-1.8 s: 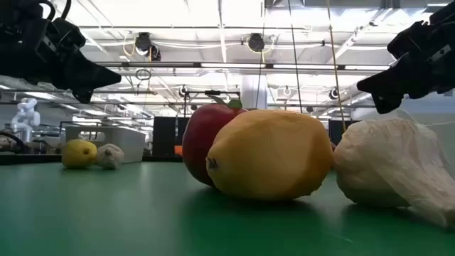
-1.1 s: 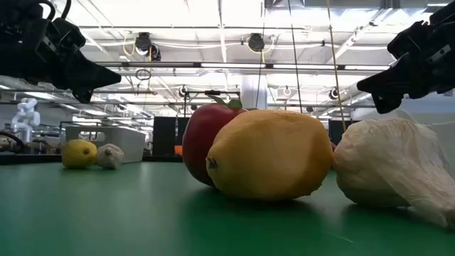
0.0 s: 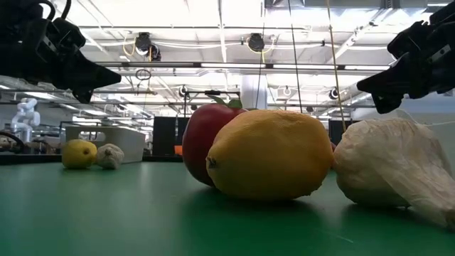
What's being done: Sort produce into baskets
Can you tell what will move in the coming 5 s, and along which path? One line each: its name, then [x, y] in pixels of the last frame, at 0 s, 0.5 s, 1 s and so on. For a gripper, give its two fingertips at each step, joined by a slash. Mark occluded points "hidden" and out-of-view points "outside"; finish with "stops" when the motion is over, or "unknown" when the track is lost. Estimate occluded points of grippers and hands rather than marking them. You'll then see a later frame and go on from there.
robot's left gripper: [119, 82]/[119, 82] [119, 82]/[119, 82] [119, 82]/[119, 82] [121, 77]/[121, 77] [125, 47]/[125, 47] [139, 24]/[139, 24] outside [143, 7]/[143, 6] [142, 30]/[134, 21] [130, 50]/[119, 41] [118, 85]/[107, 77]
robot's right gripper: [357, 88]/[357, 88] [356, 88]/[356, 88] [351, 86]/[351, 86] [348, 72]/[348, 72] [341, 47]/[341, 47] [309, 20]/[308, 22] [254, 12]/[253, 15] [220, 35]/[219, 43] [224, 79]/[225, 92] [228, 124]/[227, 128] [228, 146]/[229, 144]

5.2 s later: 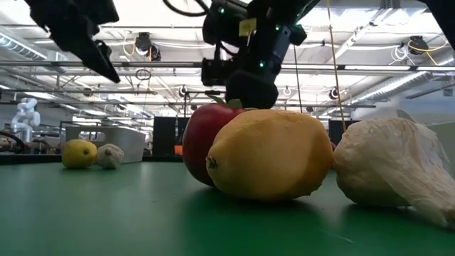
red apple: hidden hidden [244, 95] [314, 53] hidden hidden hidden hidden hidden hidden hidden
robot's left gripper: [120, 81]/[110, 70] [117, 92]/[112, 80] [119, 97]/[116, 85] [134, 84]/[130, 70] [167, 62]/[171, 38] [182, 60]/[191, 32] [184, 56]/[189, 26] [180, 59]/[176, 25] [154, 78]/[145, 39] [112, 100]/[94, 62] [97, 105]/[72, 69]
robot's right gripper: [225, 152]/[227, 149] [228, 161]/[230, 158] [236, 124]/[239, 128] [310, 49]/[310, 66] outside/[438, 57] outside outside outside outside/[275, 34] [233, 45]/[217, 89] [196, 78]/[196, 117]

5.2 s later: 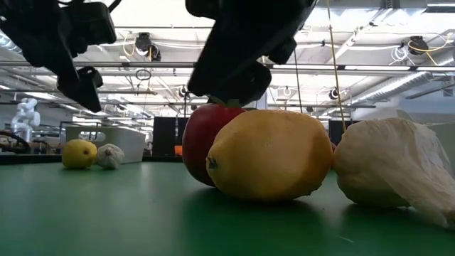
red apple with leaves: [222, 145] [223, 145] [225, 145] [228, 144] [276, 119] [391, 66] [440, 55] [446, 74] [453, 128] hidden hidden
robot's left gripper: [98, 111]/[77, 84] [104, 111]/[86, 87] [105, 111]/[87, 89] [106, 111]/[89, 89] [109, 111]/[93, 90] [131, 98]/[124, 79] [136, 95]/[133, 78] [140, 97]/[141, 82] [149, 98]/[150, 91] [159, 95]/[159, 94] [159, 96]/[159, 94]
robot's right gripper: [200, 94]/[206, 125] [222, 132]/[224, 147] [213, 156]/[221, 163] [215, 158]/[220, 164] [253, 121]/[253, 137] [400, 46]/[386, 70] outside/[454, 96] outside outside/[445, 108] [343, 97]/[355, 106] [315, 122]/[329, 122]

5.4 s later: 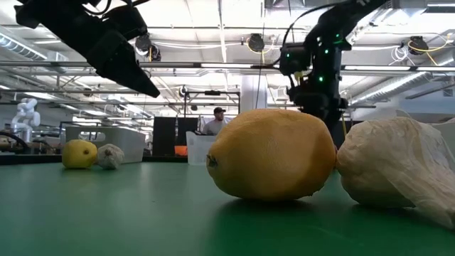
red apple: [322, 153] [322, 153] [322, 153] hidden hidden hidden [310, 124] [395, 55] hidden hidden hidden
robot's left gripper: [159, 96]/[159, 94] [159, 96]/[159, 94] [160, 94]/[161, 92] [154, 100]/[163, 73] [153, 102]/[164, 74] [152, 103]/[162, 79] [153, 102]/[158, 81] [170, 85]/[168, 68] [181, 78]/[178, 61] [183, 75]/[182, 57] [183, 74]/[183, 55]
robot's right gripper: [314, 142]/[327, 139] [316, 151]/[329, 148] [313, 151]/[330, 149] [313, 156]/[332, 154] [306, 155]/[324, 154] [308, 155]/[325, 154] [296, 122]/[315, 131] [346, 47]/[376, 69] outside outside outside

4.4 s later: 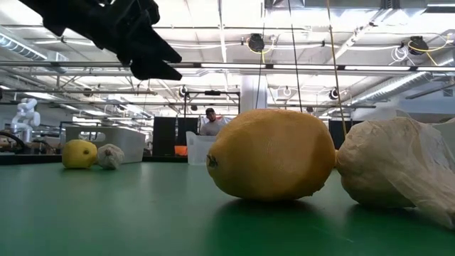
robot's left gripper: [182, 77]/[181, 59] [184, 74]/[183, 55] [183, 74]/[183, 56] [137, 75]/[125, 32] outside outside outside outside outside outside [58, 59]/[31, 24]
robot's right gripper: outside outside outside outside [276, 24]/[286, 60] [131, 8]/[149, 52] [58, 5]/[93, 54] [93, 25]/[118, 69] [100, 32]/[125, 77] [104, 38]/[128, 80] [125, 9]/[141, 51]

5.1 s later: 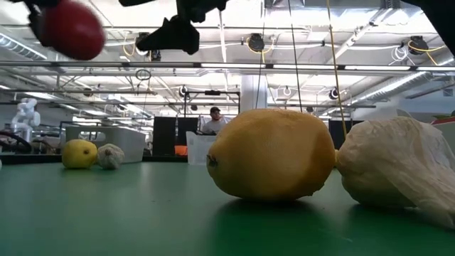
red apple: [73, 30] [103, 25] [127, 22] [130, 29] [139, 50] hidden hidden hidden [454, 69] [454, 96] [454, 139]
robot's left gripper: [78, 45]/[61, 8] [121, 31]/outside [127, 34]/[119, 1] [128, 31]/outside [125, 11]/outside [123, 37]/[116, 12] [134, 47]/[127, 30] [162, 37]/[161, 19] [168, 43]/[167, 22] stops
robot's right gripper: [125, 5]/[140, 47] outside/[132, 35] [118, 3]/[134, 38] [124, 13]/[139, 45] [134, 28]/[147, 54] [230, 31]/[231, 61] outside/[348, 8] outside outside outside outside

